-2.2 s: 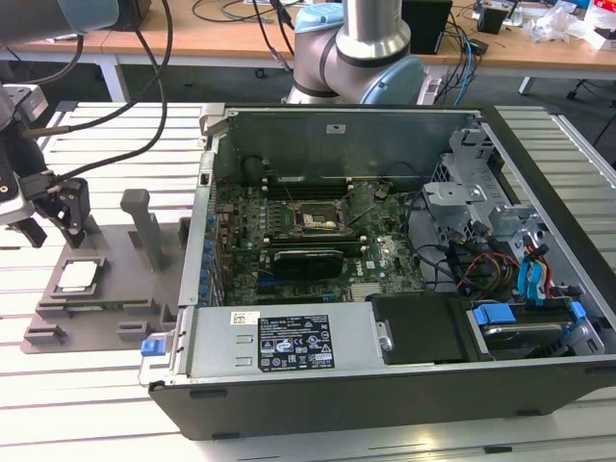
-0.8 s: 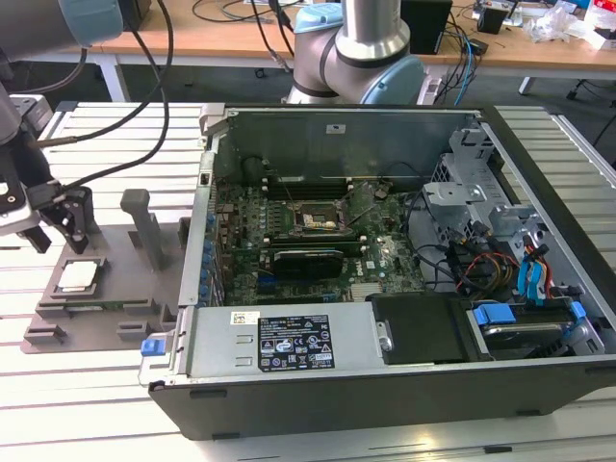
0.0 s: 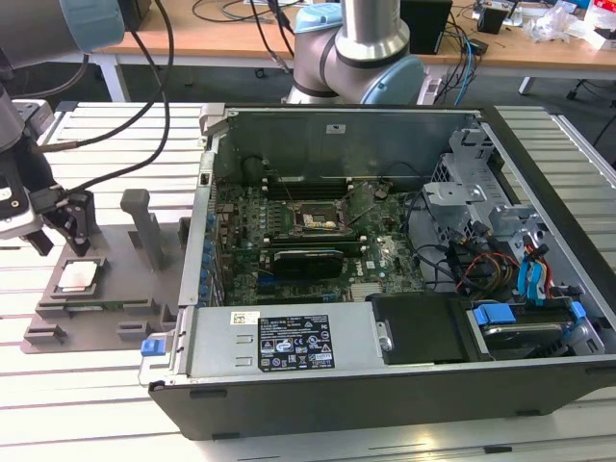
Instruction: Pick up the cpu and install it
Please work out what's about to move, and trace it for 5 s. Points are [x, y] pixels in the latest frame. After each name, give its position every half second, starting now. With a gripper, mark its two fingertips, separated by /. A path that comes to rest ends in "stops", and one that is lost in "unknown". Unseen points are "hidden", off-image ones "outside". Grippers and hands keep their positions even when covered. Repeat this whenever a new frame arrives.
gripper: [87, 253]/[54, 252] [89, 255]/[56, 255] [89, 256]/[57, 256] [91, 258]/[58, 258] [91, 259]/[59, 259] [92, 261]/[60, 260] [93, 262]/[61, 261] [94, 263]/[61, 263] [95, 264]/[63, 264] stops

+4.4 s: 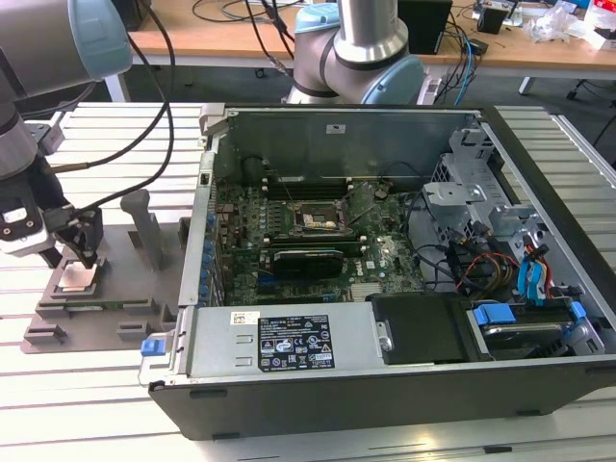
gripper: [95, 265]/[63, 265] [94, 267]/[62, 268] [95, 266]/[62, 269] [97, 266]/[60, 269] [100, 269]/[58, 272] [102, 274]/[60, 278] [106, 275]/[65, 278] [107, 275]/[65, 279] [103, 277]/[71, 279] stops

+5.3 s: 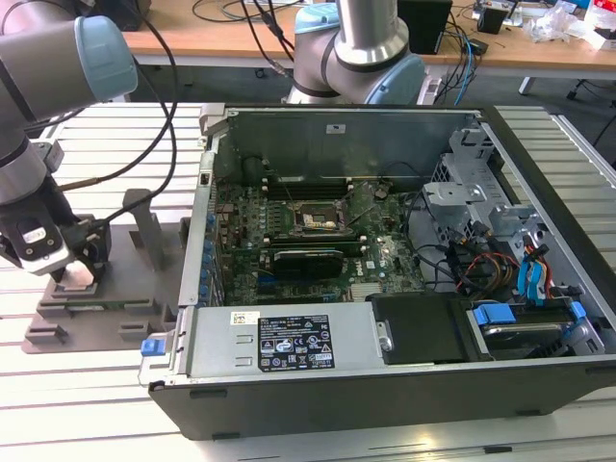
silver square CPU: [77, 274] [76, 273] [75, 271] [73, 269] [72, 265] [68, 261] [64, 255] [61, 251] [58, 247] [55, 243] [52, 239]
gripper: [103, 276]/[71, 279] [102, 274]/[69, 277] [100, 272]/[67, 275] [99, 270]/[66, 273] [97, 267]/[64, 270] [95, 264]/[61, 267] [92, 259]/[58, 262] [90, 255]/[54, 258] [87, 250]/[51, 253] [85, 246]/[49, 249] [82, 241]/[45, 244]

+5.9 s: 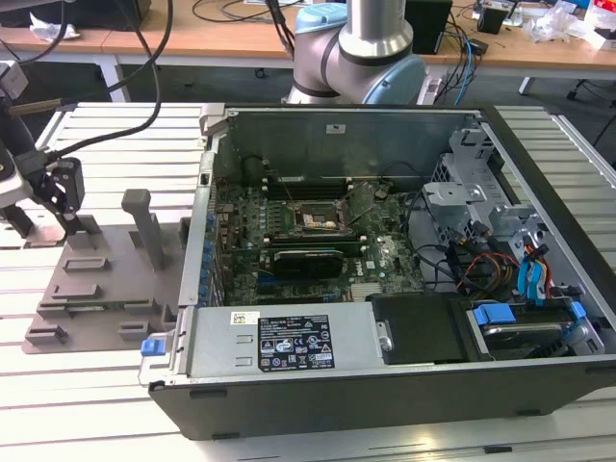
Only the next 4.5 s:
silver square CPU: [46, 232] [42, 225] [38, 218] [35, 212] [26, 194] [20, 176] [26, 170] [32, 164] [39, 158] [42, 155]
gripper: [77, 233]/[39, 235] [74, 227]/[35, 230] [70, 221]/[31, 224] [67, 215]/[28, 218] [62, 200]/[21, 203] [52, 177]/[9, 180] [45, 162]/[1, 164] [46, 161]/[2, 164] [61, 161]/[18, 164] [82, 161]/[39, 164]

